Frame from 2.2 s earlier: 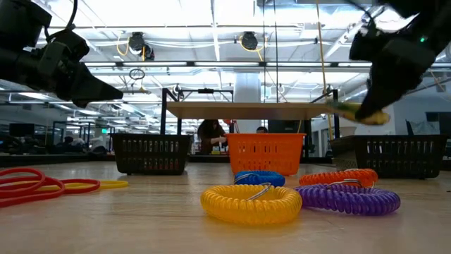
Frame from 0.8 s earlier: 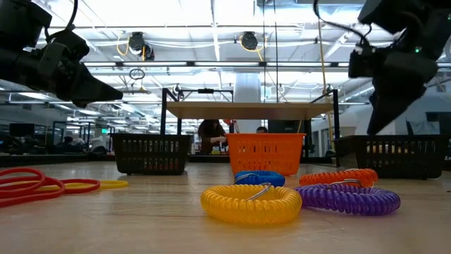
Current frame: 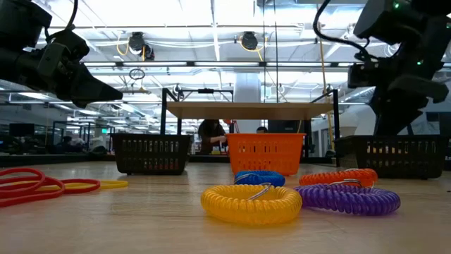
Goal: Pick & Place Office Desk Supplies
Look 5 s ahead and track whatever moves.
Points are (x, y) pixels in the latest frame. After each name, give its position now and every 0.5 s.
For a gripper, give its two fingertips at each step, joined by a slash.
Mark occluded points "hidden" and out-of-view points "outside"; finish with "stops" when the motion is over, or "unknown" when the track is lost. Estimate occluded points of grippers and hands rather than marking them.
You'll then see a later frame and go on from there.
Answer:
robot's left gripper: (122, 95)/(122, 95) (122, 95)/(122, 95) (121, 98)/(121, 97) (121, 99)/(121, 98) (121, 99)/(121, 98) (121, 98)/(121, 98) (119, 101)/(119, 101) (99, 94)/(99, 93) (22, 123)/(11, 121) (21, 146)/outside outside
robot's right gripper: (371, 132)/(371, 132) (368, 130)/(368, 130) outside (364, 7)/(364, 7) (363, 29)/(363, 29) (361, 41)/(361, 41) (358, 54)/(358, 54) (358, 54)/(358, 54) (359, 63)/(359, 63) stops

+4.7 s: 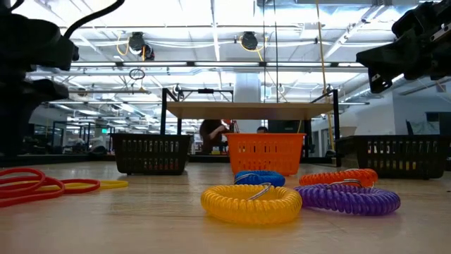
yellow rubber band: hidden hidden hidden (26, 101) (46, 92) (60, 11) (35, 25) (43, 45) (58, 45) hidden (187, 1)
red rubber band: hidden hidden hidden hidden (32, 168) (44, 67) (30, 93) (36, 133) (44, 144) (139, 56) (176, 37)
robot's left gripper: (10, 160)/outside (3, 179)/outside (9, 168)/(8, 169) (59, 29)/(59, 29) (59, 24)/(59, 24) outside outside outside outside outside outside
robot's right gripper: (359, 63)/(359, 63) (359, 63)/(359, 63) (359, 63)/(359, 63) (359, 63)/(359, 63) (359, 65)/(359, 65) (359, 65)/(359, 65) (359, 65)/(359, 65) (359, 64)/(359, 64) (366, 43)/(359, 49) (354, 12)/(330, 33) (288, 15)/(279, 33)

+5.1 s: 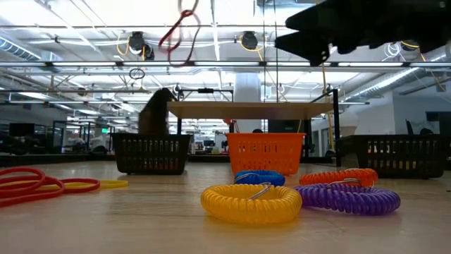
yellow rubber band: (187, 1) hidden hidden hidden hidden hidden hidden hidden hidden hidden (113, 3)
red rubber band: (180, 38) (225, 14) (234, 6) (237, 16) (231, 24) (225, 24) (238, 26) (235, 29) (243, 32) (319, 41) (355, 39)
robot's right gripper: (279, 16)/(270, 34) outside/(255, 18) outside/(254, 19) outside/(241, 9) outside/(240, 20) (244, 8)/(244, 9) outside/(241, 11) (241, 15)/(241, 16) (256, 17)/(256, 17) (312, 14)/(312, 14) outside

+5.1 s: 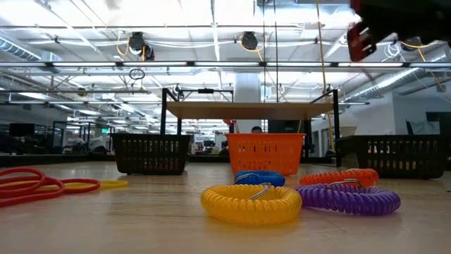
yellow rubber band: (113, 3) (104, 39) (144, 90) (150, 130) hidden hidden hidden hidden hidden hidden hidden
red rubber band: (361, 39) (381, 96) (386, 146) (407, 185) stops
orange coil keychain: (338, 179) (338, 179) (338, 179) (338, 179) (338, 179) (338, 179) (338, 179) (338, 179) (338, 179) (337, 179) (315, 166)
robot's left gripper: outside (135, 17)/(135, 17) (152, 76)/(152, 76) (152, 115)/(152, 115) (163, 107)/(161, 99) (143, 43)/(140, 33) (125, 57)/(125, 57) (125, 88)/(124, 88) (125, 89)/(125, 89) (127, 86)/(127, 85) (127, 86)/(127, 85)
robot's right gripper: outside (361, 41)/(358, 43) (376, 11)/(339, 42) (374, 9)/(336, 41) (367, 13)/(332, 44) (373, 29)/(336, 54) (360, 39)/(330, 58) (351, 85)/(318, 88) (355, 133)/(321, 124) (356, 169)/(320, 155) (316, 154)/(313, 153)

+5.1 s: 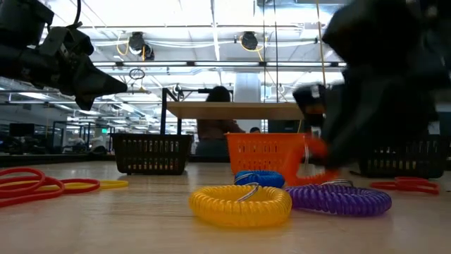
orange coil keychain: (310, 162) hidden (364, 2) (340, 16) (297, 80) (264, 132) hidden hidden hidden hidden hidden
robot's left gripper: (127, 86)/(127, 85) (127, 86)/(126, 86) (126, 88)/(126, 87) (126, 88)/(126, 87) (126, 89)/(126, 88) (126, 90)/(126, 89) (126, 91)/(125, 90) (125, 91)/(125, 90) (125, 91)/(125, 91) (124, 97)/(124, 96) (124, 95)/(124, 94)
robot's right gripper: (308, 126)/(304, 126) outside outside (337, 6)/(337, 6) (274, 88)/(274, 88) (269, 112)/(270, 115) outside (336, 13)/(336, 13) (344, 31)/(344, 31) (355, 35)/(355, 35) (360, 59)/(360, 59)

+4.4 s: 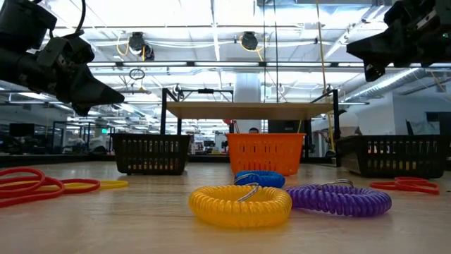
robot's right gripper: (352, 34)/(352, 34) (361, 52)/(361, 52) (355, 61)/(355, 61) (357, 48)/(357, 48) (371, 29)/(371, 29) outside outside outside outside outside outside

